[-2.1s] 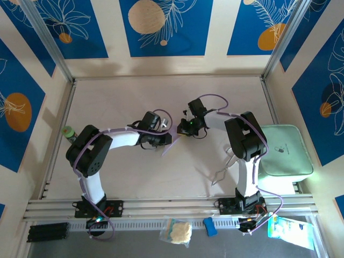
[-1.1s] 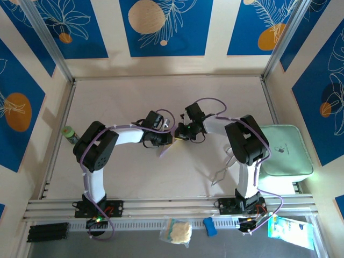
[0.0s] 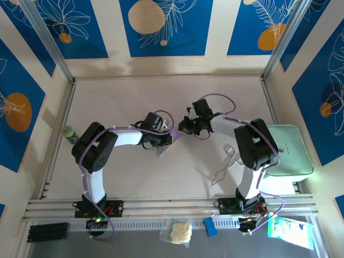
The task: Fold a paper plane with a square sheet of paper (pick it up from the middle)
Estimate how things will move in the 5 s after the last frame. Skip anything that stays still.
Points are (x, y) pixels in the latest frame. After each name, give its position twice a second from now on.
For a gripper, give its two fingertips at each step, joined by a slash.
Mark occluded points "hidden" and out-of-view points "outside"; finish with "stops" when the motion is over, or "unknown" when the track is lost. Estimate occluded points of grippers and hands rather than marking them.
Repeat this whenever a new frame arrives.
robot's left gripper: (171, 142)/(171, 142) (171, 142)/(172, 142) (175, 141)/(175, 140) (173, 144)/(173, 144) (164, 155)/(165, 155) (156, 153)/(159, 153) (123, 141)/(141, 138) (119, 145)/(136, 141) (119, 145)/(136, 142) (119, 145)/(137, 141) (119, 144)/(135, 138)
robot's right gripper: (180, 129)/(180, 129) (177, 137)/(177, 137) (177, 135)/(177, 135) (178, 136)/(178, 136) (178, 136)/(178, 136) (177, 135)/(180, 136) (174, 128)/(184, 129) (168, 133)/(178, 135) (174, 136)/(181, 137) (178, 137)/(179, 137) (168, 130)/(168, 130)

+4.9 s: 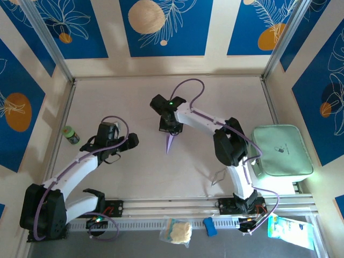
purple paper plane: (171, 133) (161, 139) (157, 143) (158, 143) (159, 143) (158, 141) (158, 140) (159, 140) (159, 141) stops
robot's left gripper: (119, 145)/(135, 139) (127, 144)/(140, 137) (141, 144)/(147, 140) (148, 145)/(152, 142) (153, 141)/(155, 139) (153, 142)/(153, 142) (152, 138)/(152, 138) (149, 143)/(149, 143) (150, 144)/(151, 142) (150, 142)/(154, 139) (154, 146)/(159, 143)
robot's right gripper: (173, 130)/(173, 130) (158, 137)/(158, 137) (163, 141)/(163, 141) (164, 141)/(164, 141) (164, 141)/(164, 141) (164, 142)/(165, 142) (167, 136)/(167, 136) (170, 138)/(170, 138) (170, 140)/(170, 140) stops

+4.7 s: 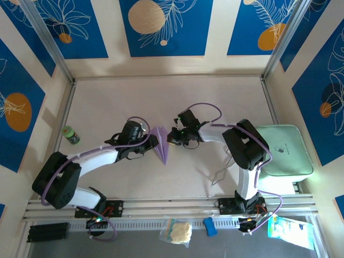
purple paper plane: (160, 142) (160, 142) (160, 142) (161, 142) (161, 142) (162, 142) (162, 142) (162, 142) (162, 141) (160, 120) (161, 112)
robot's left gripper: (154, 145)/(158, 142) (154, 148)/(159, 145) (158, 150)/(163, 148) (161, 151)/(167, 148) (162, 149)/(168, 148) (162, 149)/(167, 149) (161, 150)/(165, 150) (161, 150)/(164, 149) (162, 146)/(162, 146) (158, 122)/(158, 122) (160, 118)/(161, 118)
robot's right gripper: (168, 141)/(168, 141) (168, 141)/(168, 141) (168, 141)/(168, 141) (168, 141)/(168, 141) (168, 141)/(168, 141) (168, 141)/(168, 141) (168, 141)/(168, 141) (168, 141)/(168, 141) (170, 133)/(177, 135) (189, 128)/(198, 131) (191, 130)/(200, 133)

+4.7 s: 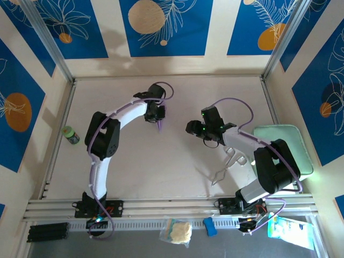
robot's left gripper: (159, 118)/(160, 118) (160, 119)/(161, 119) (159, 121)/(162, 120) (159, 120)/(165, 120) (157, 116)/(163, 116) (157, 114)/(163, 113) (156, 109)/(165, 108) (143, 100)/(155, 97) (93, 124)/(113, 120) (96, 128)/(115, 127) (101, 124)/(120, 125)
robot's right gripper: (189, 129)/(199, 132) (191, 130)/(200, 133) (190, 129)/(199, 133) (190, 129)/(199, 133) (190, 130)/(199, 133) (190, 130)/(199, 133) (190, 130)/(199, 134) (196, 115)/(209, 118) (216, 119)/(235, 121) (221, 124)/(239, 124) (218, 124)/(235, 123)

